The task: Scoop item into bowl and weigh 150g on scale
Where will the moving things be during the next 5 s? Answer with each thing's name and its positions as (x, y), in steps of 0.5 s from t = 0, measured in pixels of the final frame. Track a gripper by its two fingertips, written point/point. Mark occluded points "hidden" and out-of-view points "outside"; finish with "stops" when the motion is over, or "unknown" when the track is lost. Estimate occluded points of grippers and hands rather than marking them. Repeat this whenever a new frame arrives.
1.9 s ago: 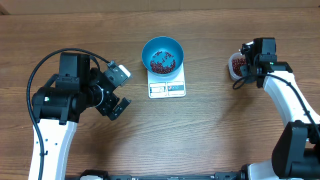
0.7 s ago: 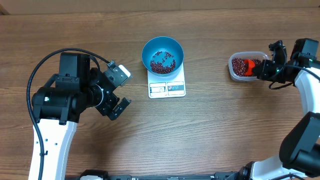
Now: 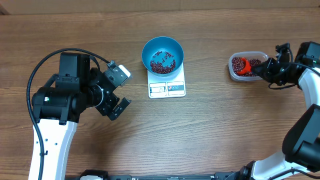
orange measuring scoop: (246, 66) (258, 66) (258, 62) (249, 57) (222, 57) (189, 61) (178, 56) (175, 52) (174, 49) stops
robot's right gripper: (253, 70)/(254, 70) (267, 70)/(267, 70) (270, 68)/(270, 68) (266, 64)/(266, 64) (234, 61)/(234, 61) (203, 64)/(203, 64) (193, 58)/(193, 58) (186, 55)/(186, 55) stops

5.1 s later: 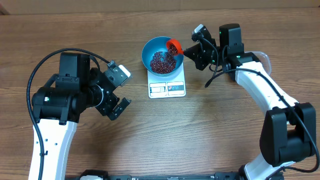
orange measuring scoop: (175, 48) (173, 48) (172, 46) (176, 41) (210, 26) hidden hidden hidden hidden hidden hidden
robot's right gripper: (186, 52)/(186, 52) (183, 53)/(183, 53) (183, 51)/(183, 51) (185, 48)/(185, 48) (194, 43)/(194, 43) (257, 47)/(257, 47) (256, 65)/(256, 65) (257, 69)/(257, 69) (250, 70)/(250, 70) (250, 70)/(250, 70) (259, 70)/(259, 70)

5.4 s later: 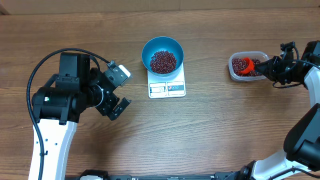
orange measuring scoop: (249, 66) (258, 64) (257, 60) (236, 53) (198, 57) (183, 56) (176, 54) (175, 51) (173, 51) (170, 49) (169, 48)
robot's right gripper: (256, 68)/(256, 68) (268, 68)/(268, 68) (269, 65)/(269, 65) (248, 58)/(248, 58) (213, 60)/(213, 60) (194, 59)/(194, 59) (186, 54)/(186, 54) (187, 54)/(187, 54) (183, 54)/(183, 54) (181, 53)/(181, 53) (180, 53)/(180, 53)

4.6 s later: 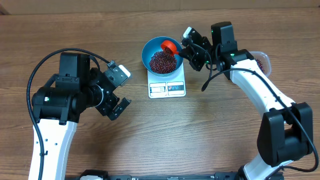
orange measuring scoop: (170, 48) (169, 48) (203, 49) (238, 49) (266, 50) hidden (245, 66) (247, 68) (252, 68) (258, 66) (251, 61)
robot's right gripper: (181, 52)/(181, 52) (180, 53)/(180, 53) (204, 35)/(204, 35) (257, 53)/(257, 53) (264, 61)/(264, 61) (256, 67)/(256, 67) (245, 68)/(245, 68) (252, 70)/(252, 70) (258, 70)/(258, 70) (266, 69)/(266, 69) (262, 65)/(262, 65)

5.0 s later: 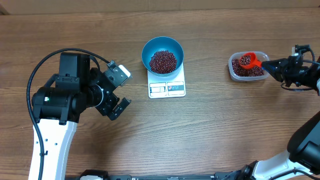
orange measuring scoop: (251, 61) (223, 57) (196, 57) (177, 57) (170, 53) (173, 48) (172, 45) (172, 43) (187, 48) (227, 51) (258, 53)
robot's right gripper: (262, 65)/(262, 65) (235, 61)/(235, 61) (209, 59)/(209, 59) (190, 58)/(190, 58) (181, 57)/(181, 57) (182, 52)/(182, 52) (180, 52)/(180, 52) (183, 47)/(183, 47) (185, 51)/(185, 51) (247, 45)/(247, 45) (261, 62)/(261, 62)

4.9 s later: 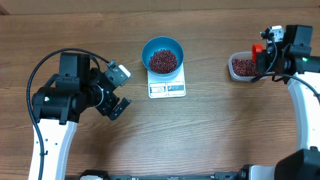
orange measuring scoop: (258, 53) hidden hidden (248, 68) (250, 67) (253, 66) (253, 65) (245, 57) (216, 56) (190, 55) (175, 54)
robot's right gripper: (261, 59)/(261, 59) (260, 68)/(260, 68) (249, 70)/(249, 70) (248, 70)/(248, 70) (256, 69)/(256, 69) (261, 69)/(261, 69) (264, 68)/(264, 68) (259, 62)/(259, 62) (229, 59)/(229, 59) (203, 56)/(203, 56) (186, 54)/(186, 54)

